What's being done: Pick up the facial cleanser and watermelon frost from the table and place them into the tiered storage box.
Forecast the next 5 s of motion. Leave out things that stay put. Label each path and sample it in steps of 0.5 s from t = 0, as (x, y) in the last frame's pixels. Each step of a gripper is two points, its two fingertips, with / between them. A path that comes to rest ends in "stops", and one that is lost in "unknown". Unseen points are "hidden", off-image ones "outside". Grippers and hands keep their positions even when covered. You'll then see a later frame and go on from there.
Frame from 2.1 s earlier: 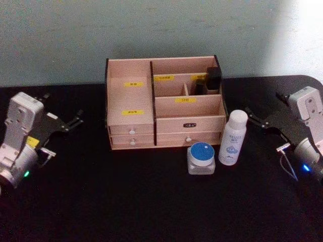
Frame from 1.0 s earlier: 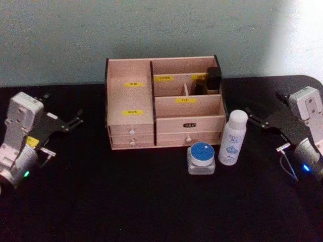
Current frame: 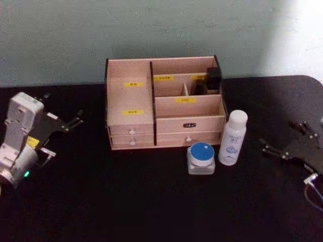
white spray bottle: (233, 138) (233, 138) (233, 138) (233, 138) (233, 138) (233, 138) (232, 138) (239, 129) (233, 101) (209, 73) (190, 64)
robot's right gripper: (263, 138)/(291, 120) (243, 154)/(268, 136) (228, 145)/(252, 129) (222, 138)/(247, 123) (220, 137)/(246, 121) (222, 136)/(244, 122) (225, 133)/(240, 124) (233, 126)/(248, 117) (227, 94)/(242, 84) (202, 67)/(217, 57) (183, 59)/(198, 50)

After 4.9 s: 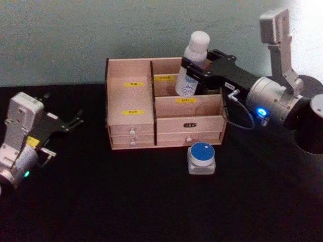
white spray bottle: (192, 64) (184, 65) (181, 66) (178, 66) (177, 66) (176, 65) (176, 67) (175, 75) (174, 80) stops
robot's right gripper: (186, 59)/(201, 50) (177, 60)/(192, 51) (173, 60)/(188, 51) (171, 61)/(185, 53) (172, 58)/(186, 50) (171, 57)/(185, 48) (168, 62)/(182, 53) (168, 72)/(181, 64) (168, 75)/(181, 67) (164, 77)/(186, 64) (166, 76)/(189, 63)

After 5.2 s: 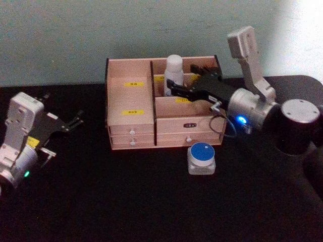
clear jar with blue lid: (201, 159) (201, 159) (201, 159) (201, 159) (201, 159) (201, 159) (201, 159) (201, 159) (201, 159) (201, 156) (195, 140)
robot's right gripper: (169, 80)/(192, 66) (185, 116)/(205, 97) (197, 149)/(216, 128) (200, 162)/(218, 140) (199, 164)/(217, 143) (196, 161)/(214, 141) (192, 161)/(210, 141) (193, 161)/(210, 141) (194, 158)/(207, 143) (195, 158)/(208, 143) (192, 138)/(205, 122)

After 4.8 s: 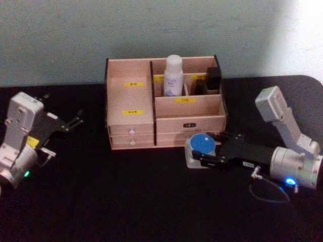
clear jar with blue lid: (200, 151) (187, 123) (165, 107) (143, 90) (133, 93) (132, 97) (133, 98) stops
robot's right gripper: (195, 151)/(207, 134) (180, 121)/(194, 105) (159, 99)/(173, 84) (135, 89)/(149, 74) (124, 90)/(138, 77) (125, 96)/(139, 82) (124, 96)/(140, 82) (123, 99)/(142, 80) (121, 85)/(141, 67) (141, 53)/(164, 35) (206, 48)/(234, 35)

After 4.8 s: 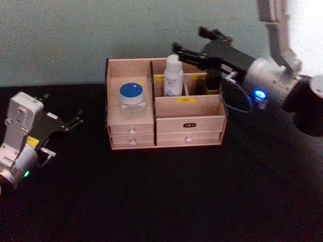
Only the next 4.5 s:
robot's right gripper: (180, 44)/(206, 29) (229, 68)/(258, 57) (238, 88)/(266, 79) (237, 101)/(265, 94) stops

